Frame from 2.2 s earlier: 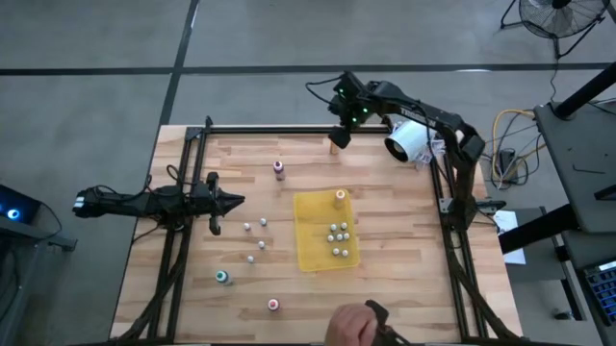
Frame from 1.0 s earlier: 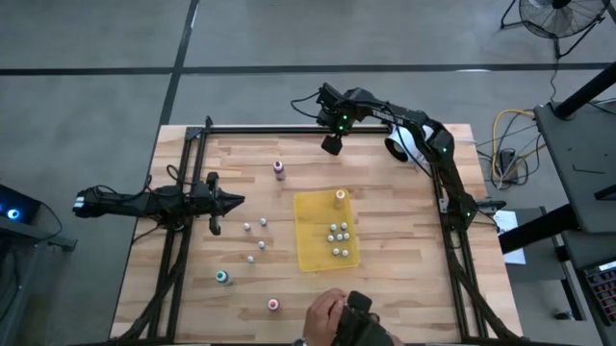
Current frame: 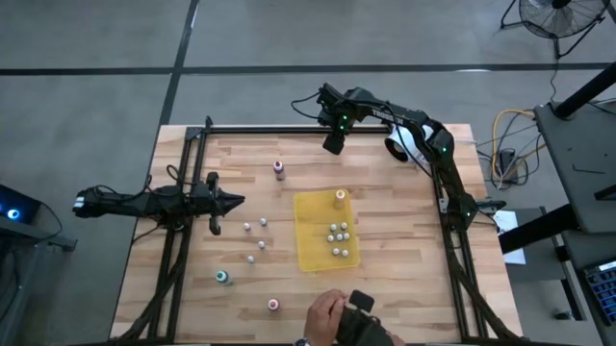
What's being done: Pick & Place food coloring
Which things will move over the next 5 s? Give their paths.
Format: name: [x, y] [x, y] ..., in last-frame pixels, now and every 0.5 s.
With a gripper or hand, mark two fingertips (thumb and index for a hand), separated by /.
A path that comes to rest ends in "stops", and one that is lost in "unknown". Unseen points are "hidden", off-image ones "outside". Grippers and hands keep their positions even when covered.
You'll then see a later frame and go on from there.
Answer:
orange food coloring bottle: hidden hidden [321, 146] [310, 179] [312, 197] hidden hidden hidden hidden hidden hidden
human hand: [341, 302]/[346, 295] [344, 304]/[346, 297] [339, 344]/[341, 335] outside outside outside outside outside outside outside outside
robot's right gripper: [333, 142]/[336, 137] [332, 136]/[335, 130] [322, 143]/[324, 137] [312, 175]/[312, 168] [317, 200]/[316, 192] [319, 202]/[318, 195] [322, 204]/[321, 196] [322, 202]/[322, 194] [322, 203]/[322, 193] [322, 201]/[322, 189] [319, 191]/[318, 178]

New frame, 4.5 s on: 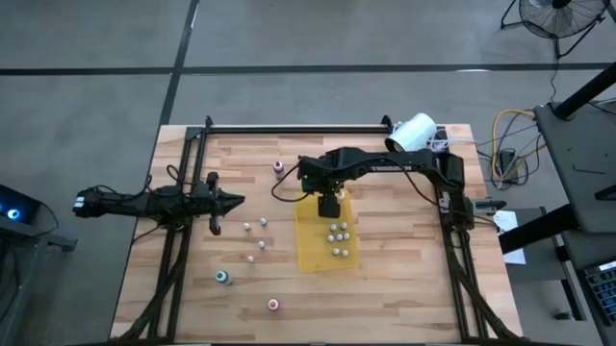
robot's right gripper: [322, 201]/[322, 189] [319, 191]/[318, 178] [313, 191]/[312, 177] [313, 184]/[313, 170] [325, 186]/[327, 172] [344, 185]/[345, 174] [361, 184]/[361, 183] [374, 184]/[374, 183] [383, 187]/[383, 187] [388, 188]/[388, 188] [387, 190]/[387, 189]

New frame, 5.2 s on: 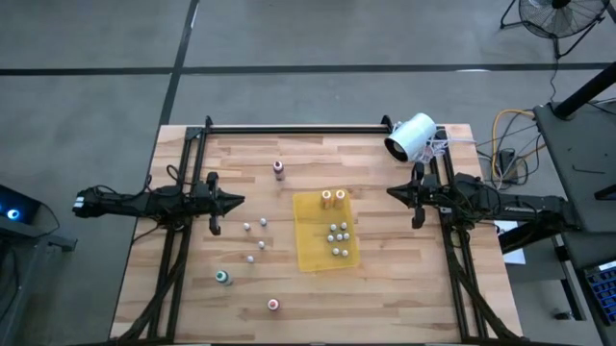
robot's right gripper: [386, 191]/[386, 191] [386, 192]/[386, 192] [387, 193]/[387, 193] [387, 199]/[387, 199] [388, 201]/[388, 201] [389, 200]/[389, 200] [388, 206]/[388, 206] stops

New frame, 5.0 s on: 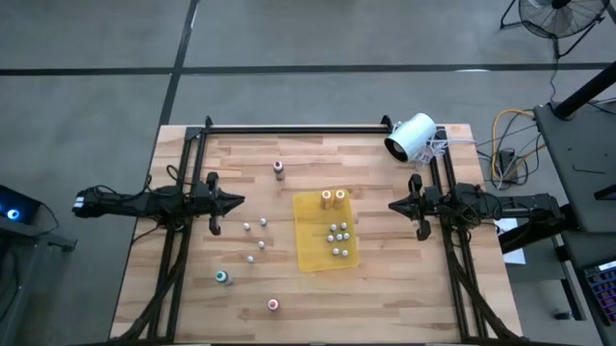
robot's left gripper: [245, 200]/[245, 200] [245, 200]/[245, 200] [244, 198]/[244, 198] [237, 186]/[237, 186] [243, 180]/[243, 185] [239, 180]/[241, 193] [243, 198]/[243, 211] [243, 206]/[242, 219] [245, 208]/[244, 221] [247, 210]/[246, 223] [245, 215]/[244, 227]

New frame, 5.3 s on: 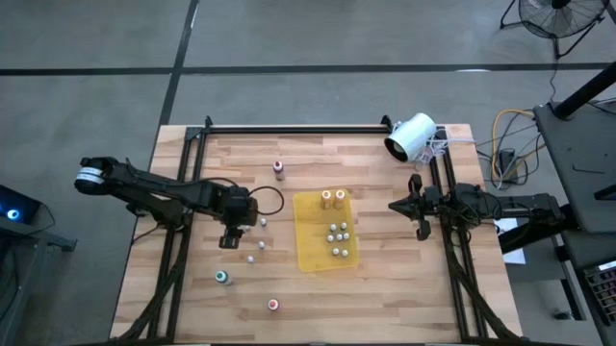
robot's left gripper: [249, 219]/[246, 231] [249, 221]/[247, 233] [251, 223]/[249, 234] [251, 225]/[249, 232] [250, 226]/[249, 230] [263, 221]/[263, 225] [285, 217]/[285, 221] [300, 214]/[299, 218] [306, 213]/[306, 217] [314, 214]/[314, 218] [319, 222]/[319, 226]

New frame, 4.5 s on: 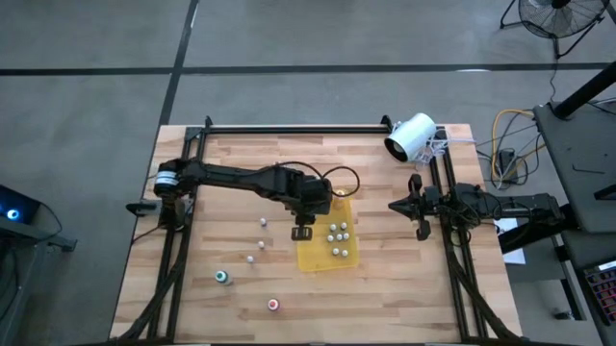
robot's left gripper: [314, 214]/[314, 218] [319, 222]/[319, 226] [324, 225]/[324, 229] [325, 225]/[325, 228] [325, 225]/[325, 229] [320, 224]/[320, 227] [324, 222]/[324, 225] [319, 221]/[319, 225] [320, 229]/[321, 233] stops

